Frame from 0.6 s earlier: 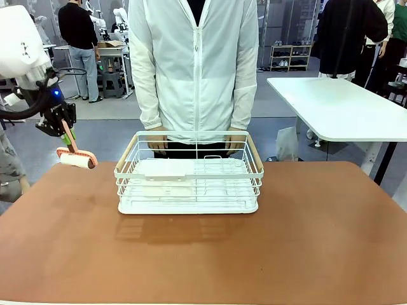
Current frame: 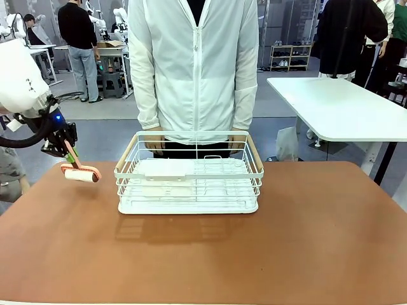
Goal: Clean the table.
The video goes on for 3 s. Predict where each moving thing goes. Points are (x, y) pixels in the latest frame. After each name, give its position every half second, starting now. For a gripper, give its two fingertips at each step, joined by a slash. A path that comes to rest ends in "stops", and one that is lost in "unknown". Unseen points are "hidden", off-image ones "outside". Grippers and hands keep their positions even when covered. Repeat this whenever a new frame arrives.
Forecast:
pink lint roller: (79, 168) (78, 175) (76, 182) (74, 189) (72, 192) stops
robot's left gripper: (75, 156)/(71, 160) (74, 164)/(67, 173) (67, 167)/(50, 186) (57, 170)/(36, 189) stops

